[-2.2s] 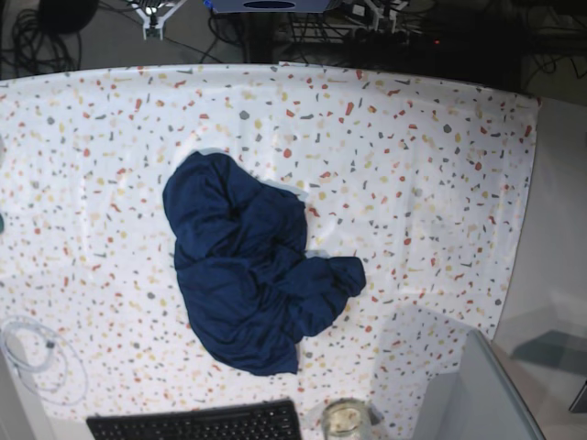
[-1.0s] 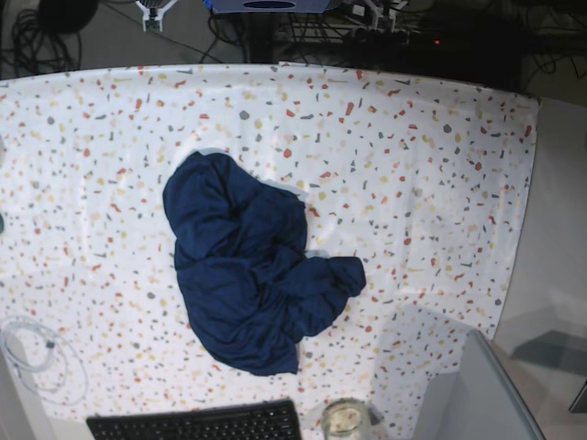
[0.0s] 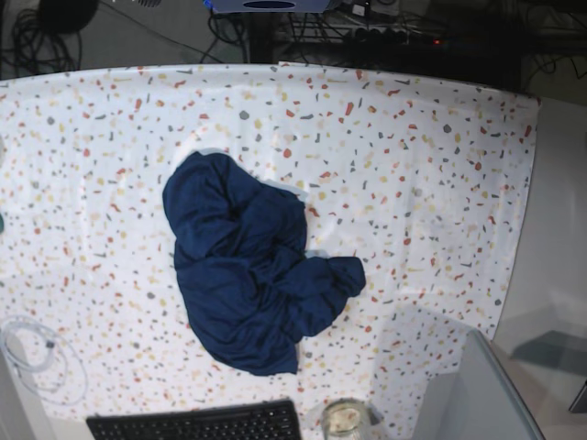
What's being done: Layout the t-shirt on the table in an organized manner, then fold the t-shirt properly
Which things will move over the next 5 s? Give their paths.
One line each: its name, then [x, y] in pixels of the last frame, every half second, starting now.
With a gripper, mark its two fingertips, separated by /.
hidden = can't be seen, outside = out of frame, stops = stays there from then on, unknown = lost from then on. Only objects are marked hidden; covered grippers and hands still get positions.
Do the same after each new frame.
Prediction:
navy blue t-shirt: [253, 267] [253, 267] [253, 267] [253, 267] [253, 267] [254, 267] [257, 262] [258, 258] [251, 259] [251, 246] [260, 226]
robot's left gripper: outside [427, 59]/[427, 59] [423, 148]/[423, 148] [434, 212]/[415, 210] [354, 199]/[332, 185] [324, 229]/[284, 206] [363, 245]/[363, 245] [429, 174]/[429, 174] [355, 255]/[355, 255] [303, 265]/[296, 262] [379, 162]/[371, 159]
robot's right gripper: outside [156, 71]/[156, 71] [200, 207]/[166, 209] [243, 241]/[212, 252] [207, 244]/[177, 251] [221, 230]/[170, 242] [181, 224]/[177, 226] [172, 161]/[169, 162] [135, 218]/[133, 219] [89, 194]/[86, 194] [80, 218]/[78, 219]

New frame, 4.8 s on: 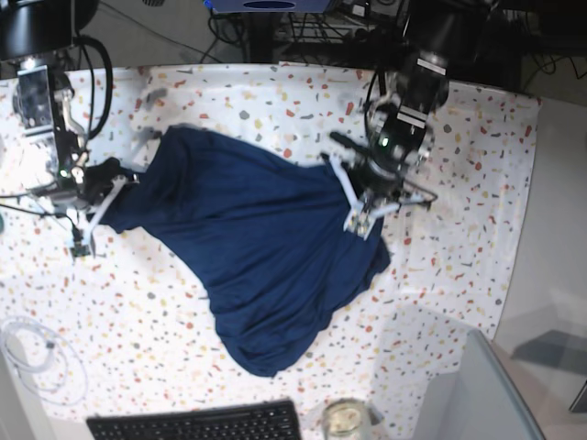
navy blue t-shirt: [259, 233] [263, 214] [263, 214] [263, 214] [263, 214] [262, 213] [255, 207] [248, 206] [237, 201] [229, 195] [227, 194]
robot's left gripper: [359, 210]/[352, 206] [403, 175]/[394, 173] [475, 153]/[467, 152] [480, 131]/[465, 131] [461, 140]/[429, 136] [400, 236]/[378, 233] [417, 168]/[417, 168] [435, 168]/[435, 168] [405, 213]/[365, 212] [381, 228]/[345, 235] [342, 248]/[308, 253]
robot's right gripper: [88, 210]/[85, 210] [97, 237]/[69, 237] [139, 183]/[111, 177] [142, 163]/[117, 156] [172, 158]/[149, 154] [156, 144]/[154, 144] [142, 143]/[140, 143] [105, 155]/[103, 155] [81, 141]/[79, 141] [51, 135]/[49, 135] [51, 136]/[49, 135]

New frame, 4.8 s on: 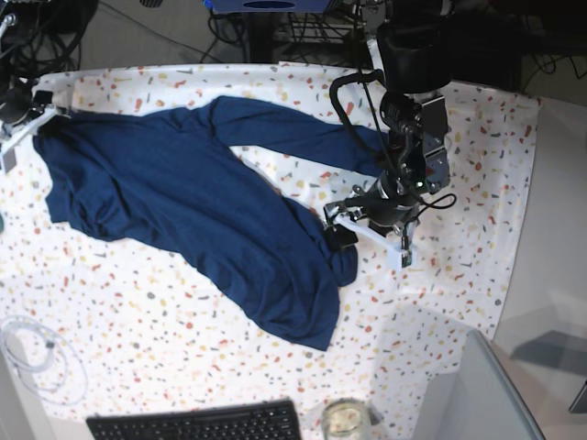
navy blue t-shirt: [227, 194] [227, 194] [257, 207] [265, 202] [270, 199] [266, 201] [268, 197] [266, 196] [262, 193] [259, 192] [256, 191]
robot's left gripper: [364, 239]/[329, 247] [318, 257]/[309, 259] [403, 285]/[401, 285] [421, 193]/[419, 193] [428, 235]/[426, 235] [424, 197]/[422, 197] [491, 160]/[454, 168] [454, 181]/[454, 181] [453, 182]/[453, 182] [478, 193]/[478, 193] [448, 197]/[448, 197]
robot's right gripper: [51, 136]/[49, 135] [52, 138]/[50, 138] [62, 189]/[60, 189] [64, 171]/[62, 171] [61, 212]/[59, 212] [52, 181]/[50, 180] [51, 181]/[49, 180] [50, 181]/[48, 180] [41, 178]/[39, 177] [29, 180]/[28, 179] [28, 184]/[26, 183]

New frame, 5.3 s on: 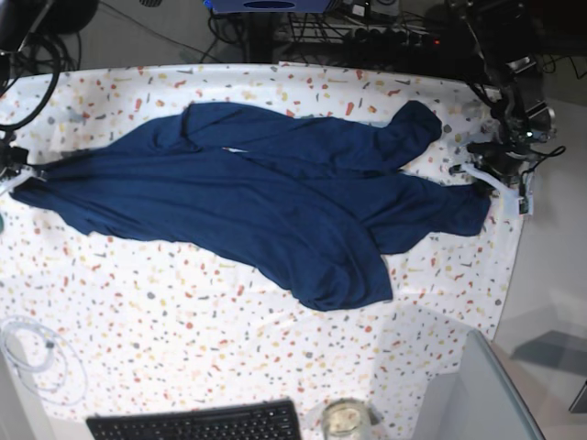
robot's left gripper: [478, 194]/[478, 194] [505, 204]/[505, 204] [537, 157]/[537, 157] [537, 145]/[537, 145] [516, 144]/[516, 144] [506, 146]/[506, 146] [506, 151]/[506, 151] [498, 155]/[498, 155] [343, 171]/[343, 171] [359, 152]/[359, 152] [359, 153]/[359, 153]
robot's right gripper: [23, 188]/[21, 187] [15, 209]/[13, 208] [35, 182]/[11, 174] [156, 179]/[125, 183] [170, 134]/[140, 137] [155, 100]/[154, 100] [157, 139]/[150, 140] [48, 217]/[31, 211] [78, 219]/[60, 220] [96, 204]/[67, 211] [100, 197]/[87, 200]

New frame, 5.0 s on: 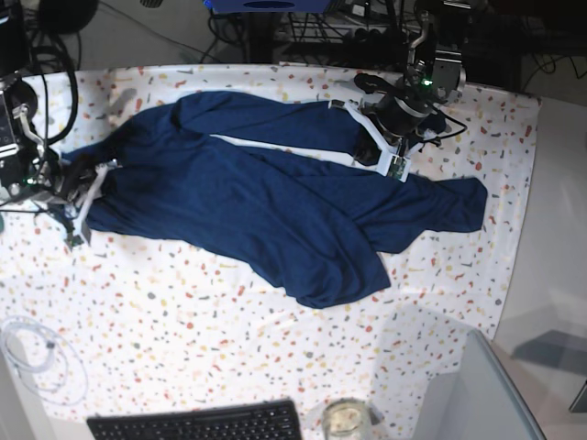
navy blue t-shirt: [253, 186] [259, 186] [259, 184] [259, 181] [259, 181] [259, 181] [259, 181] [259, 181] [259, 181] [258, 181] [250, 174]
robot's left gripper: [359, 153]/[359, 153] [416, 156]/[416, 156] [439, 152]/[439, 152] [437, 151]/[437, 151] [383, 144]/[383, 144] [416, 141]/[416, 141] [417, 140]/[417, 140] [415, 141]/[415, 141] [414, 141]/[414, 141] [415, 140]/[415, 140] [400, 137]/[400, 137]
robot's right gripper: [100, 197]/[87, 200] [144, 137]/[143, 137] [155, 116]/[154, 117] [75, 158]/[35, 142] [86, 145]/[51, 126] [121, 139]/[73, 142] [78, 169]/[35, 171] [61, 154]/[27, 137] [90, 141]/[60, 123] [77, 133]/[75, 132] [23, 135]/[22, 134]

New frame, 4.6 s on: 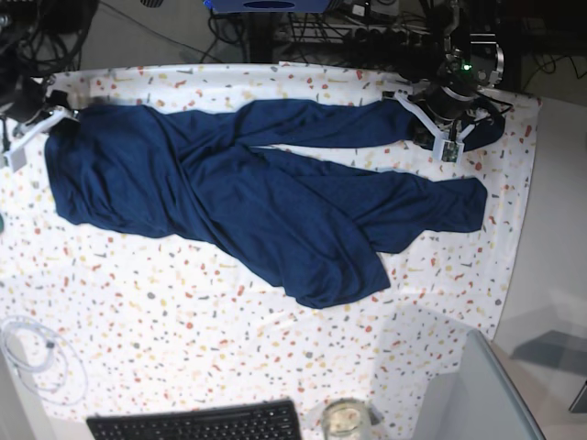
navy blue t-shirt: [256, 180] [249, 173] [245, 169] [244, 169] [244, 169] [244, 169] [246, 172] [259, 198] [268, 215] stops
robot's left gripper: [415, 140]/[415, 140] [393, 136]/[393, 136] [400, 139]/[400, 139] [435, 217]/[390, 211] [368, 227]/[347, 234] [353, 225]/[333, 234] [338, 257]/[320, 267] [315, 334]/[315, 334] [313, 431]/[313, 431] [338, 341]/[338, 341] [338, 343]/[337, 343]
robot's right gripper: [70, 134]/[68, 134] [13, 133]/[11, 133] [9, 138]/[7, 137] [10, 138]/[8, 137] [9, 141]/[8, 141] [9, 142]/[7, 141] [9, 142]/[7, 141] [31, 161]/[29, 161] [4, 215]/[3, 214] [55, 177]/[26, 171] [274, 107]/[246, 141]

